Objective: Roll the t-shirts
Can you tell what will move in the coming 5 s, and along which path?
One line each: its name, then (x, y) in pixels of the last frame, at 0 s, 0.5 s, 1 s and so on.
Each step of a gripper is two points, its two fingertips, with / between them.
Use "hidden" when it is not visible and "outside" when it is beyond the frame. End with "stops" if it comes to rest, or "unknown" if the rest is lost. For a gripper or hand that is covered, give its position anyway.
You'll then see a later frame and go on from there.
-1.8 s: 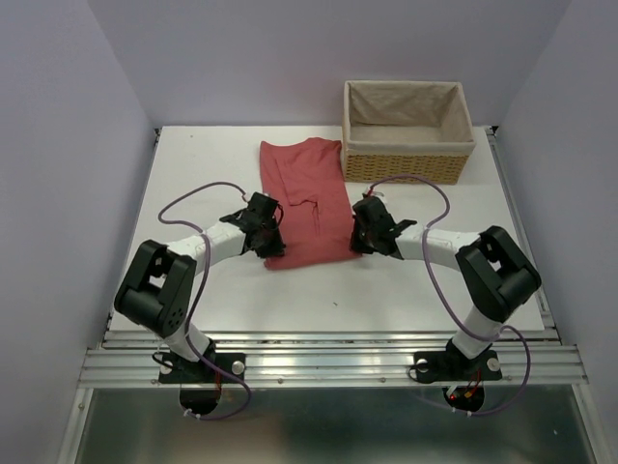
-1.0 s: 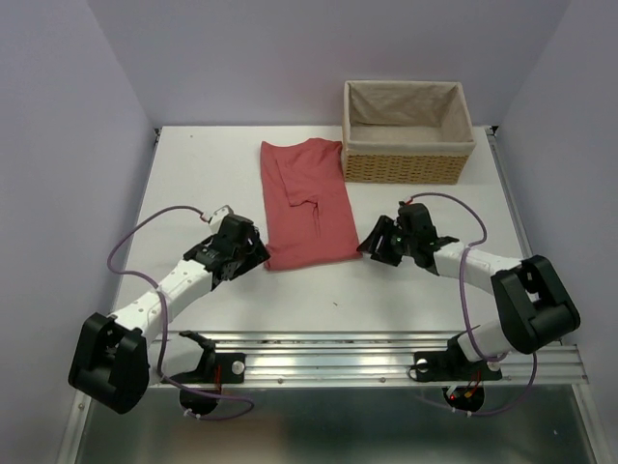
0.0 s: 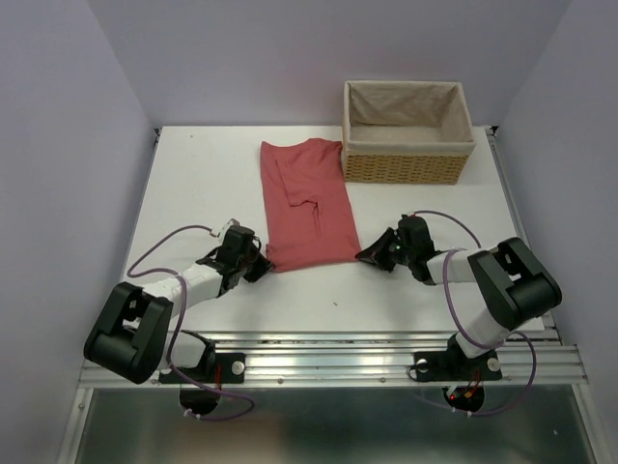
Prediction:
red t-shirt: (308, 205) (309, 210) (311, 222) (310, 223) (310, 223) (308, 223) (306, 222) stops
robot's left gripper: (272, 265)/(272, 265) (269, 268)/(269, 268) (266, 279)/(266, 279) (264, 278)/(264, 278) (264, 276)/(264, 276) (261, 273)/(261, 273) (260, 272)/(260, 272) (259, 270)/(259, 270) (259, 270)/(259, 270) (260, 268)/(260, 268) (260, 265)/(260, 265)
robot's right gripper: (356, 256)/(356, 256) (358, 261)/(358, 261) (359, 283)/(359, 283) (361, 278)/(370, 283) (363, 268)/(376, 272) (352, 257)/(367, 260) (353, 274)/(372, 280) (345, 280)/(357, 286) (346, 283)/(354, 288) (350, 281)/(350, 281) (350, 276)/(350, 276)

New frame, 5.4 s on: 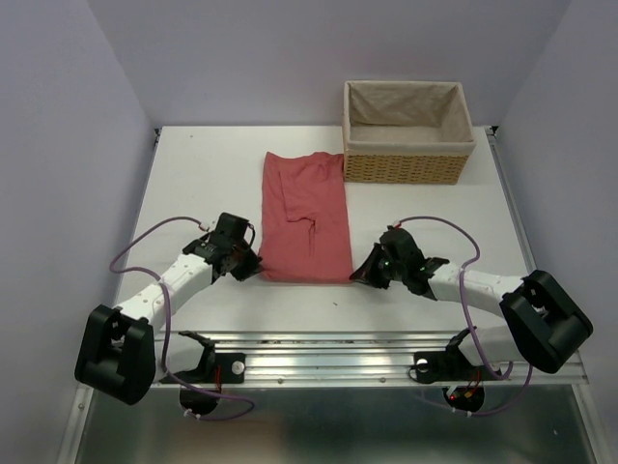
red t-shirt: (306, 219) (306, 220) (305, 220) (304, 221) (292, 224) (286, 227) (284, 228) (284, 228) (284, 227) stops
robot's left gripper: (260, 268)/(260, 268) (254, 275)/(273, 260) (233, 242)/(255, 225) (224, 241)/(246, 225) (215, 228)/(238, 210) (201, 210)/(225, 193) (179, 202)/(202, 184) (176, 205)/(198, 185) (177, 212)/(199, 193) (182, 220)/(204, 201) (199, 259)/(219, 240)
robot's right gripper: (351, 277)/(351, 277) (343, 271)/(352, 274) (338, 253)/(352, 250) (334, 259)/(335, 259) (308, 278)/(308, 278) (283, 277)/(292, 272) (276, 284)/(289, 266) (265, 291)/(276, 267) (262, 284)/(272, 264) (265, 273)/(265, 273) (262, 272)/(262, 271)

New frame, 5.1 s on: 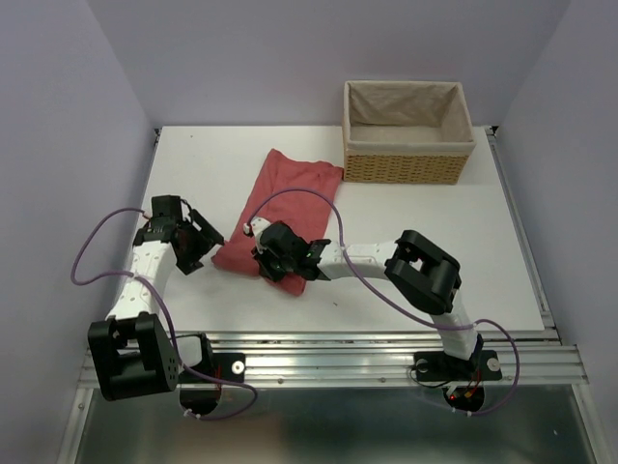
robot's left gripper: (202, 263)/(222, 243) (218, 272)/(235, 251) (225, 269)/(239, 251) (232, 259)/(232, 259) (227, 257)/(228, 256) (226, 256)/(227, 255) (225, 256)/(226, 255) (219, 256)/(234, 241) (215, 233)/(231, 218) (211, 229)/(228, 214) (213, 235)/(229, 221)
robot's right gripper: (261, 273)/(261, 273) (257, 278)/(258, 278) (257, 277)/(258, 276) (253, 279)/(268, 266) (260, 267)/(278, 245) (260, 293)/(272, 270) (264, 274)/(264, 274) (260, 275)/(261, 274) (260, 273)/(261, 272) (260, 260)/(260, 260) (260, 268)/(260, 268)

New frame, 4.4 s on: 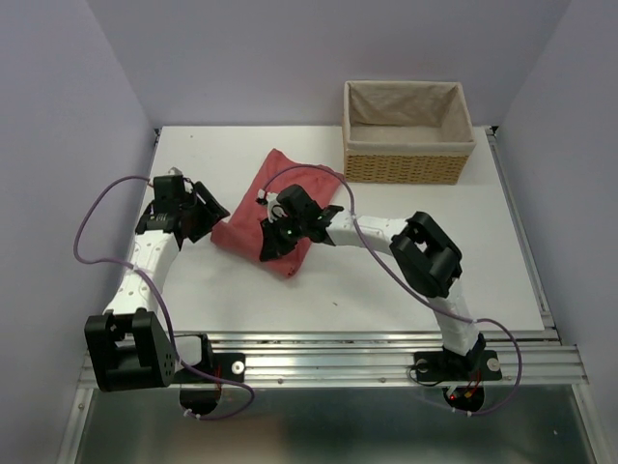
robot's left gripper: (211, 227)/(228, 213) (212, 233)/(229, 219) (213, 239)/(230, 225) (215, 240)/(231, 226) (216, 240)/(232, 226) (220, 242)/(237, 228) (223, 241)/(239, 227) (225, 245)/(240, 232) (225, 243)/(240, 230) stops
robot's right gripper: (260, 260)/(260, 260) (261, 268)/(261, 268) (260, 272)/(260, 272) (260, 271)/(260, 271) (262, 271)/(263, 271) (266, 267)/(267, 267) (268, 266)/(269, 266) (264, 262)/(275, 261) (278, 271)/(289, 268) (288, 277)/(289, 277) (287, 277)/(291, 277)

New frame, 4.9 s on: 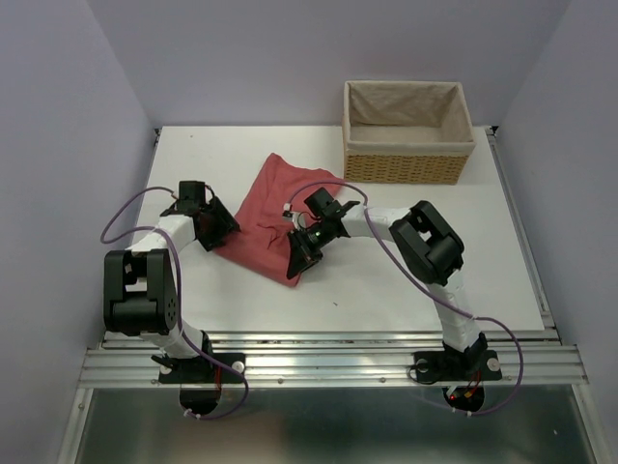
robot's left gripper: (223, 242)/(238, 229) (222, 239)/(237, 227) (221, 237)/(237, 225) (219, 236)/(235, 224) (232, 227)/(249, 217) (227, 239)/(243, 229) (188, 196)/(206, 184) (162, 210)/(180, 195) (168, 215)/(185, 201) (177, 220)/(194, 207) (179, 221)/(196, 208)
robot's right gripper: (288, 278)/(289, 277) (290, 271)/(306, 266) (289, 264)/(289, 264) (285, 259)/(285, 259) (285, 258)/(285, 258) (287, 258)/(287, 258) (267, 247)/(280, 237) (256, 270)/(266, 251) (267, 257)/(269, 253) (265, 254)/(265, 254) (257, 262)/(257, 262)

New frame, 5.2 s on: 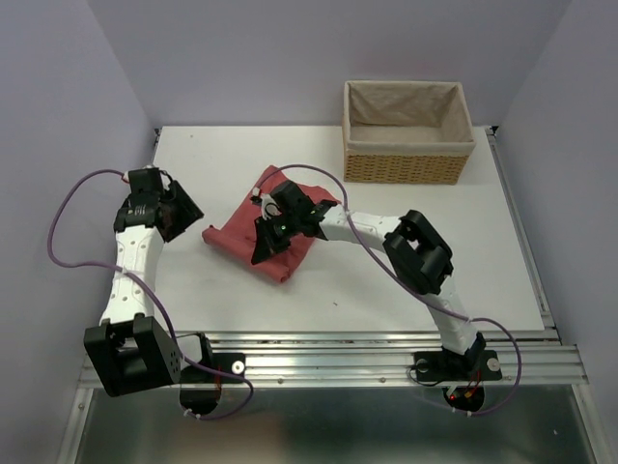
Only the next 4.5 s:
red t-shirt: (272, 224) (271, 227) (272, 227) (273, 228) (273, 229) (271, 230) (268, 231) (267, 231) stops
robot's left gripper: (184, 228)/(201, 215) (195, 242)/(215, 226) (213, 260)/(230, 241) (218, 258)/(227, 247) (223, 253)/(223, 253) (217, 253)/(217, 253) (213, 253)/(214, 252) (213, 253)/(214, 252) (212, 255)/(220, 246) (204, 229)/(205, 228)
robot's right gripper: (253, 263)/(253, 263) (253, 267)/(253, 267) (253, 267)/(253, 267) (255, 270)/(255, 270) (255, 270)/(258, 269) (260, 265)/(279, 258) (256, 288)/(276, 269) (266, 287)/(267, 286) (266, 287)/(268, 287) (271, 291)/(273, 291)

